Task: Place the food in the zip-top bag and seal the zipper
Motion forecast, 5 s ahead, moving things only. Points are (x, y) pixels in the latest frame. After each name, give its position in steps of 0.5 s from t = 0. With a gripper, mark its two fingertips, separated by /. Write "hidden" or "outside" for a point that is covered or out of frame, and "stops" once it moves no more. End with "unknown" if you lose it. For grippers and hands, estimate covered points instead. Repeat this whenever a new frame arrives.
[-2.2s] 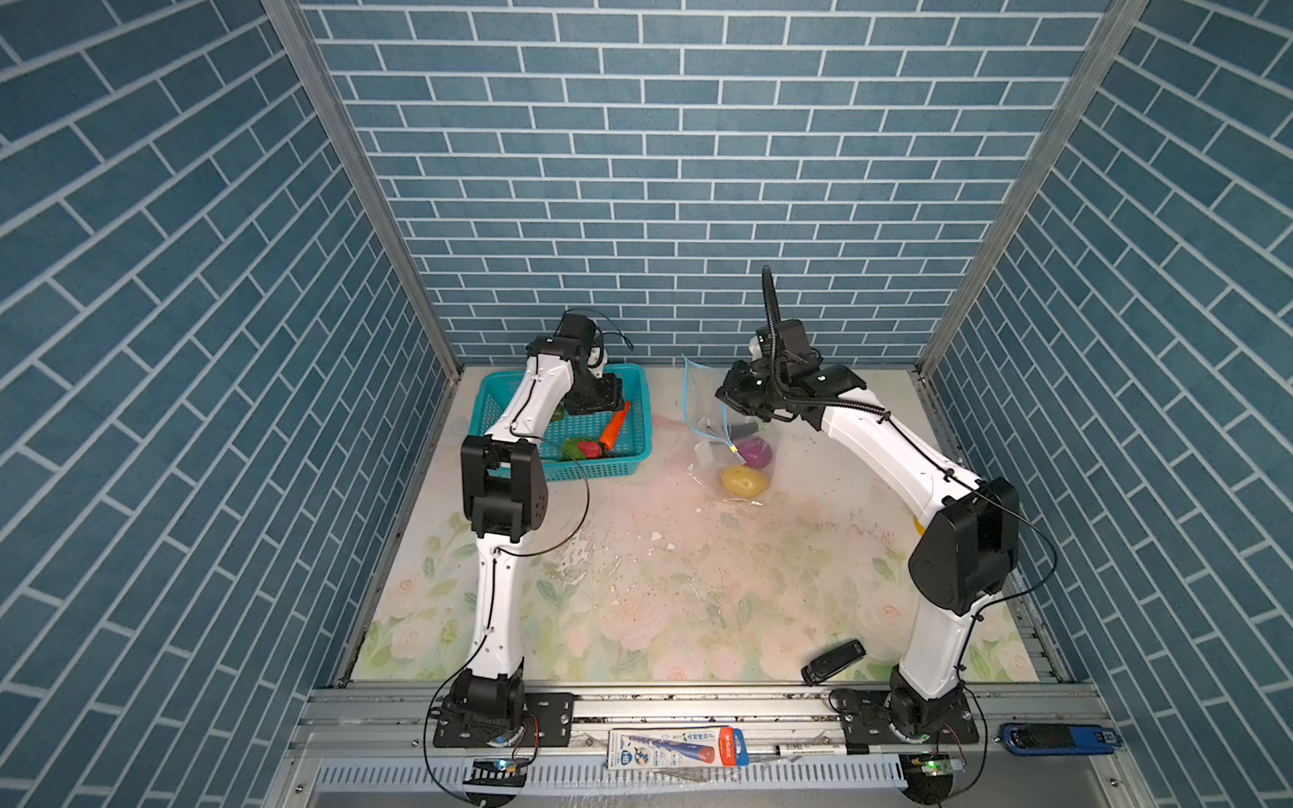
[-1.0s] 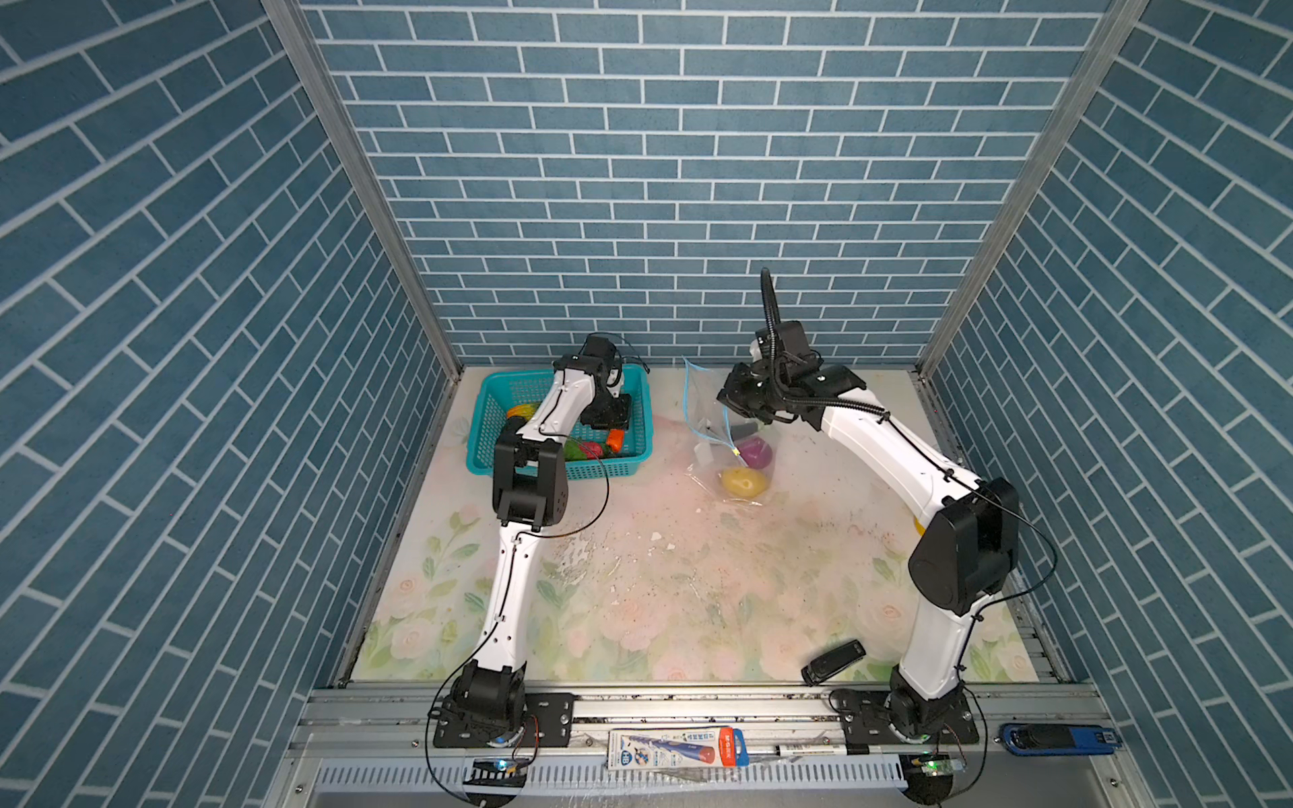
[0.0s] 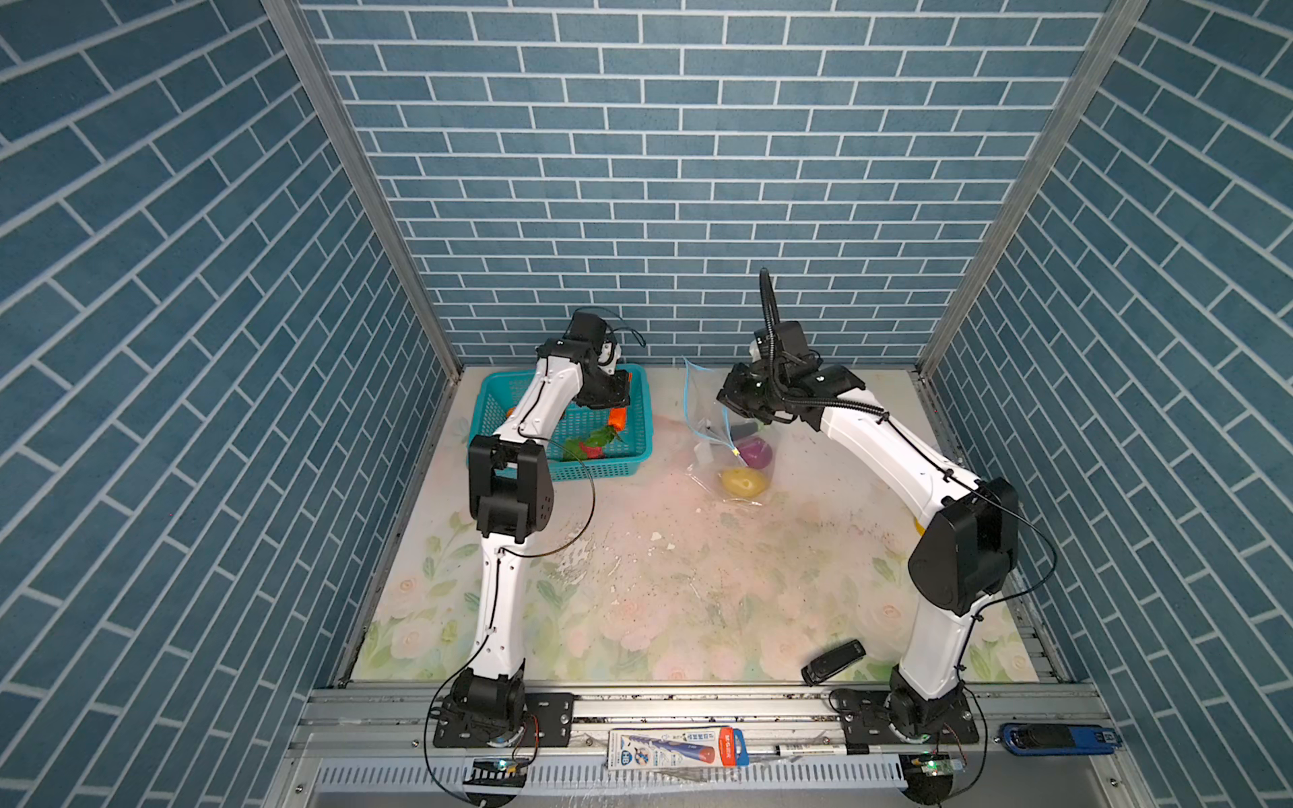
orange carrot with green leaves: (616, 418) (628, 390) (659, 426) (669, 438) (670, 439) (669, 440) (667, 439) (661, 439) (664, 433) (674, 429) (694, 427)
clear zip-top bag: (729, 436) (729, 436) (731, 434) (727, 436) (711, 442) (707, 445) (705, 450) (703, 457) (701, 458) (702, 457) (707, 448)
yellow potato: (743, 483) (743, 483) (743, 483) (741, 483) (717, 489) (713, 494) stops
purple onion: (754, 452) (754, 452) (756, 452) (752, 452) hidden (727, 462) (727, 469) stops
dark eggplant: (739, 432) (739, 432) (741, 432) hidden hidden hidden hidden hidden hidden hidden (720, 456)
robot's left gripper: (619, 400)/(629, 399) (631, 376)/(641, 374) (662, 416)/(672, 415) (672, 431)/(682, 429) (676, 436)/(685, 433) (673, 426)/(683, 421) (672, 426)/(683, 420) (668, 429)/(683, 421) (666, 422)/(687, 412) (659, 413)/(682, 402) (661, 413)/(678, 402)
robot's right gripper: (717, 397)/(718, 398) (718, 397)/(719, 397) (721, 394)/(722, 394) (710, 397)/(711, 397) (700, 408)/(701, 408) (692, 414)/(693, 413) (686, 418)/(686, 418) (684, 419)/(685, 418) (684, 417)/(685, 416) (698, 410)/(699, 410) (709, 395)/(710, 395)

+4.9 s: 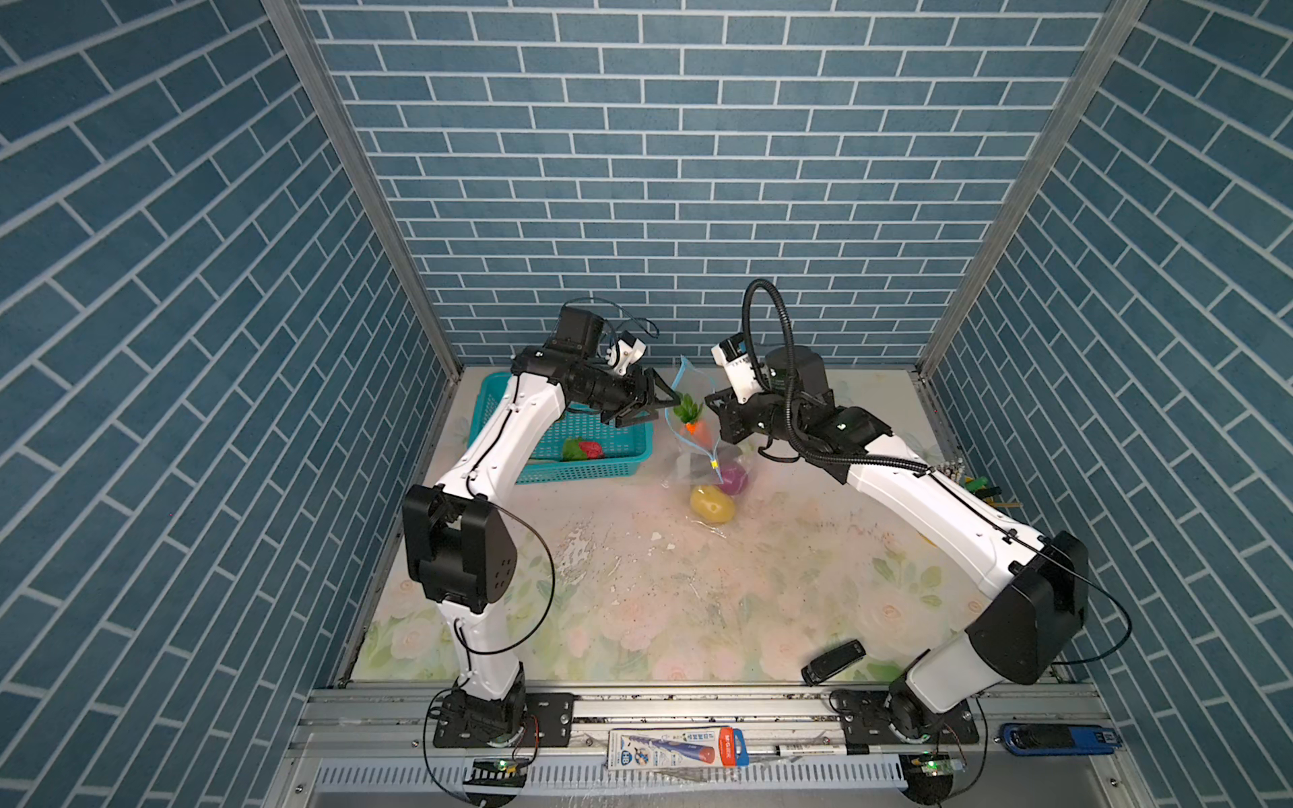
orange carrot with green leaves: (693, 424) (697, 436) (699, 442) (699, 446) (699, 446) (699, 446) (699, 446) (700, 446) (708, 444) (710, 441) (799, 456)
clear zip-top bag: (707, 448) (709, 444) (711, 442) (713, 444) (713, 446) (713, 447) (713, 449) (714, 449) (724, 437) (732, 424) (806, 444)
yellow potato: (711, 503) (710, 500) (711, 499) (713, 503) (715, 504) (716, 504) (718, 505) (720, 505) (726, 501) (721, 493) (809, 507)
purple onion: (729, 479) (731, 476) (731, 475) (733, 475) (734, 475) (735, 475) (735, 475) (735, 474) (734, 472) (726, 463) (816, 474)
dark eggplant: (719, 457) (721, 454) (721, 452) (721, 452) (721, 453) (721, 454) (721, 454) (721, 454) hidden hidden (865, 483)
robot's left gripper: (659, 413)/(678, 401) (668, 412)/(678, 405) (682, 403)/(682, 403) (677, 407)/(681, 405) (669, 407)/(681, 403) (685, 416)/(688, 415) (689, 413)/(689, 413) (689, 412)/(689, 412) (692, 407)/(692, 407) (718, 390)/(718, 390) (786, 390)/(786, 390)
robot's right gripper: (707, 400)/(708, 399) (709, 397)/(710, 397) (709, 397)/(710, 397) (715, 401)/(717, 401) (715, 403)/(716, 402) (715, 402)/(716, 402) (717, 414)/(734, 408) (729, 430)/(736, 429) (740, 409)/(741, 408) (773, 392)/(775, 392) (839, 392)/(841, 392)

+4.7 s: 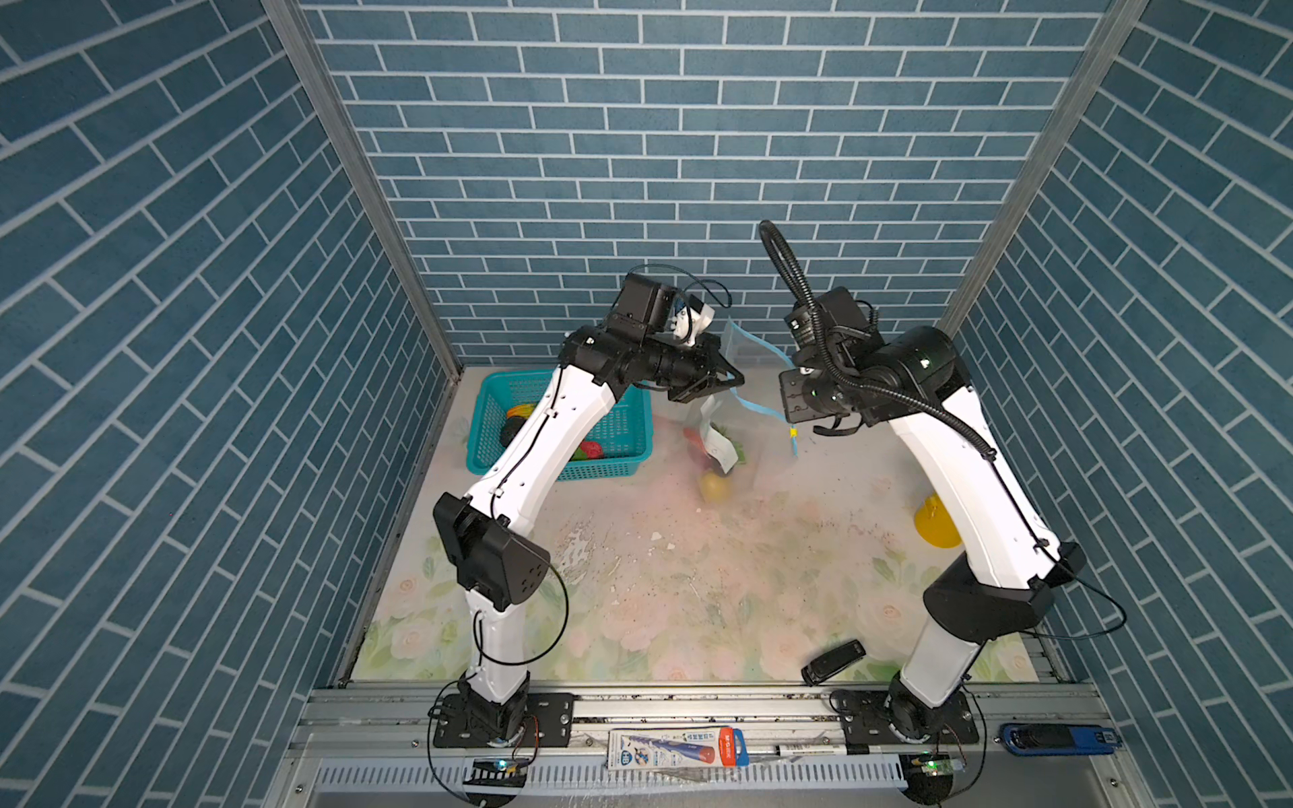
orange carrot with green leaves: (707, 440) (861, 467) (802, 485) (794, 486) (787, 486) stops
clear zip-top bag: (735, 418) (853, 461) (800, 477) (792, 477) (784, 477) (779, 477) stops
yellow potato: (713, 487) (873, 521) (834, 527) (829, 526) stops
purple onion: (719, 454) (881, 487) (843, 493) (838, 492) (833, 491) stops
dark eggplant: hidden (865, 483) (818, 497) (812, 496) (806, 495) (801, 495) stops
robot's left gripper: (740, 381)/(740, 381) (789, 409)/(789, 408) (737, 437)/(738, 436) (667, 425)/(686, 414) (557, 407)/(584, 396) (509, 408)/(539, 400) (501, 426)/(531, 418) (506, 432)/(534, 424) stops
robot's right gripper: (801, 393)/(803, 393) (838, 406)/(839, 406) (771, 436)/(772, 436) (746, 433)/(747, 433) (735, 432)/(737, 432) (729, 435)/(730, 435) (724, 441)/(725, 441) stops

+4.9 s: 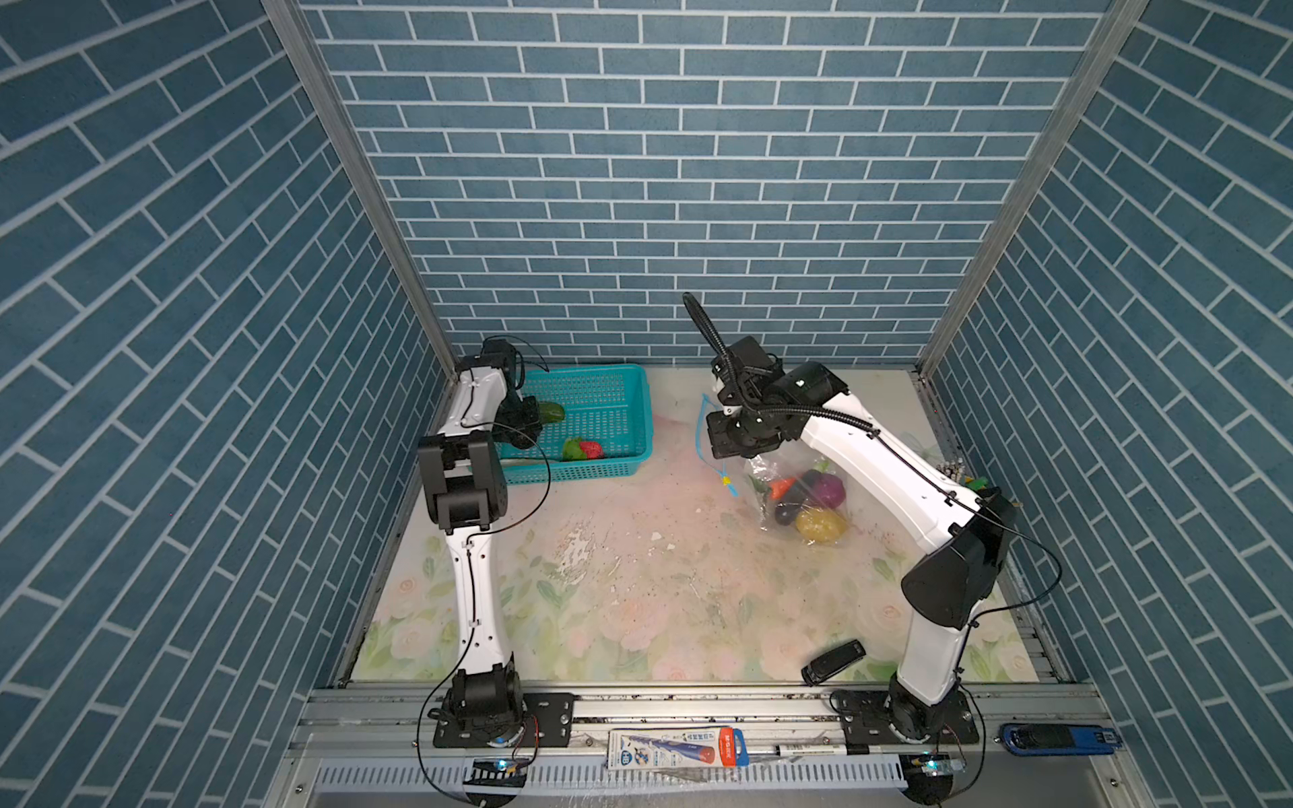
dark avocado: (521, 432) (557, 430) (593, 428) (628, 426) (660, 427) (685, 428) (693, 428) (697, 430) (697, 433) (702, 439) (716, 447)
robot's left gripper: (513, 436)/(537, 429) (517, 439)/(540, 431) (541, 438)/(562, 428) (623, 430)/(643, 423) (666, 431)/(683, 425) (681, 435)/(698, 429) (689, 433)/(705, 427) stops

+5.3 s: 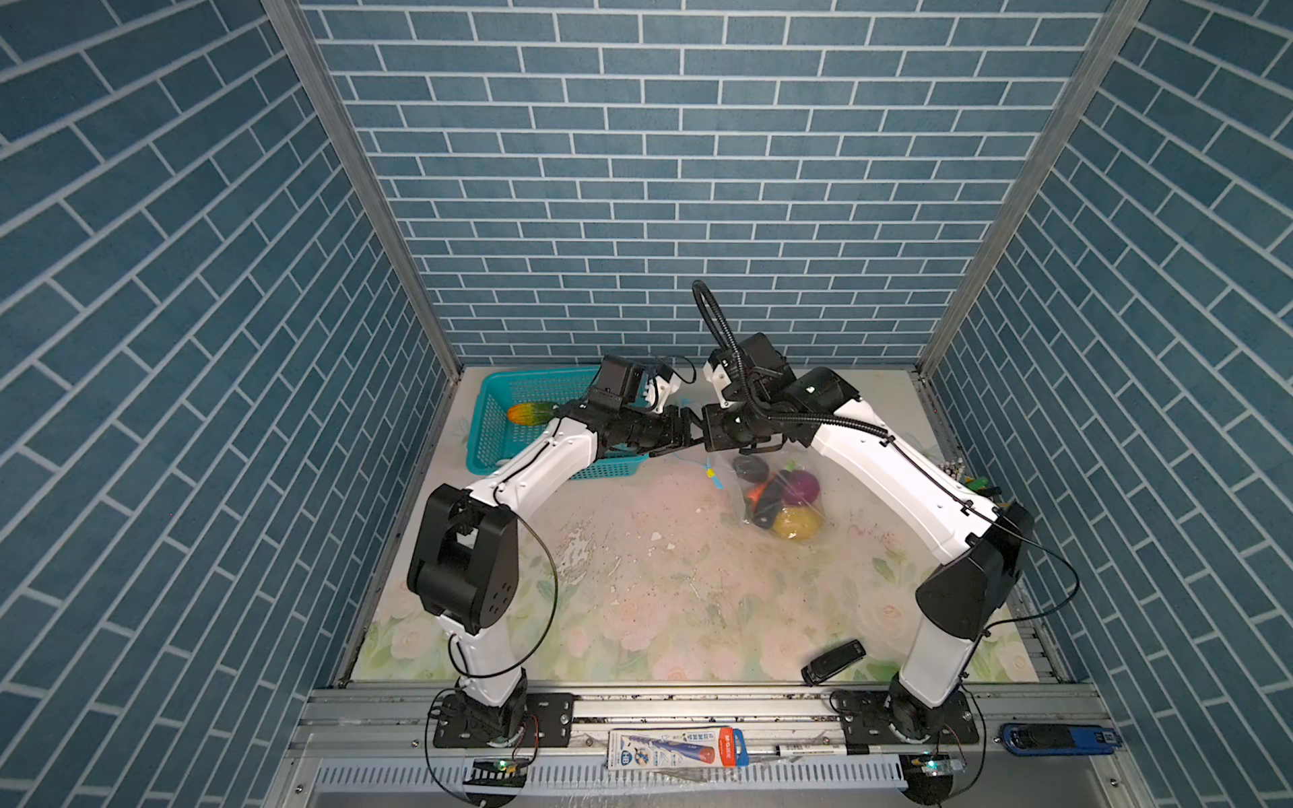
robot's left gripper: (691, 440)/(711, 435) (685, 438)/(706, 432) (633, 431)/(658, 420) (576, 408)/(599, 390) (545, 413)/(554, 389) (536, 420)/(540, 395) (528, 420)/(531, 393) stops

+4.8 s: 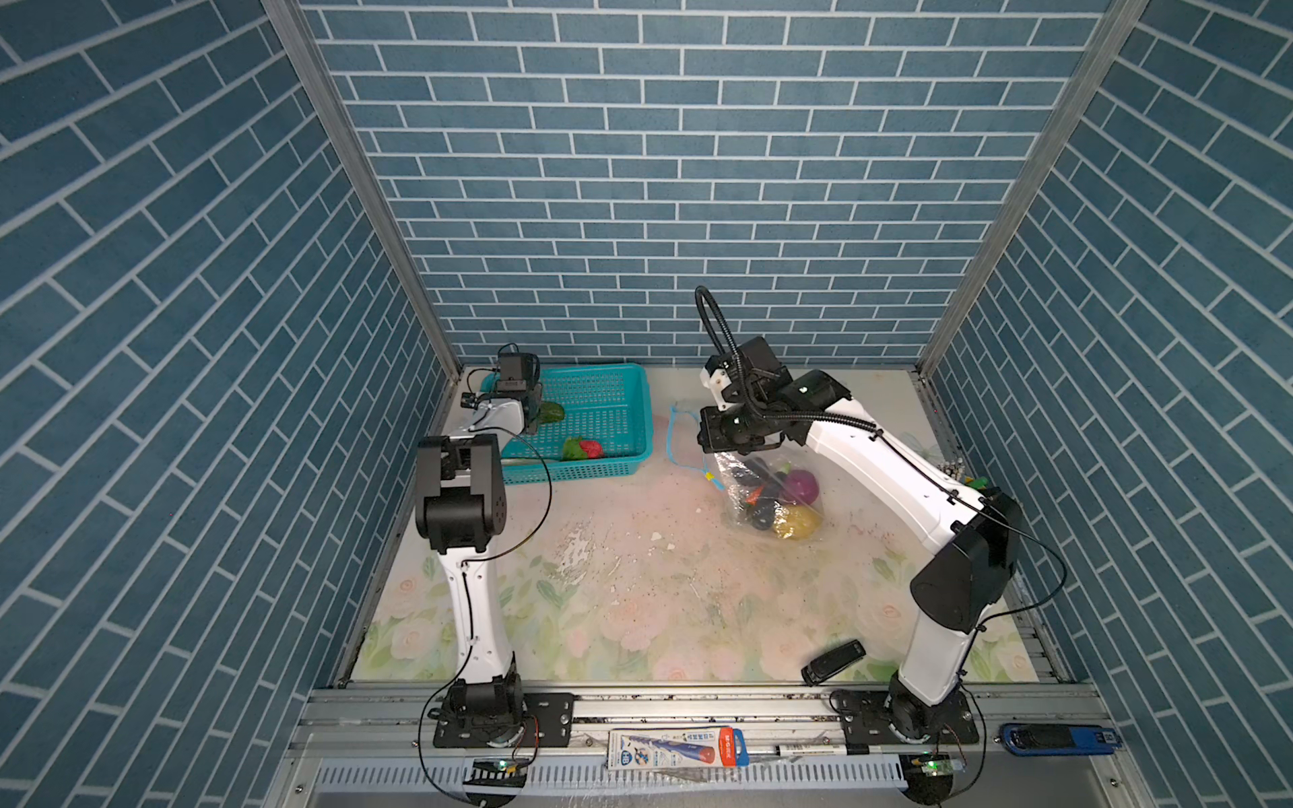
orange-green papaya: (535, 414) (537, 412) (537, 412) (537, 412) (539, 414) (547, 413) (579, 395) (645, 394) (682, 412) (697, 432) (707, 432)
robot's left gripper: (524, 416)/(527, 389) (525, 412)/(528, 392) (529, 420)/(535, 397) (541, 421)/(549, 396) (543, 423)/(550, 406) (546, 422)/(555, 406) (576, 408)/(588, 395) (647, 407)/(660, 402) (675, 434)/(687, 433) (696, 448)/(706, 444) (706, 448)/(716, 441)
robot's right gripper: (700, 439)/(701, 439) (702, 442)/(703, 442) (706, 441)/(707, 441) (709, 437)/(710, 437) (710, 437)/(711, 437) (710, 437)/(711, 436) (711, 436)/(712, 436) (713, 436)/(714, 436) (721, 425)/(722, 425) stops

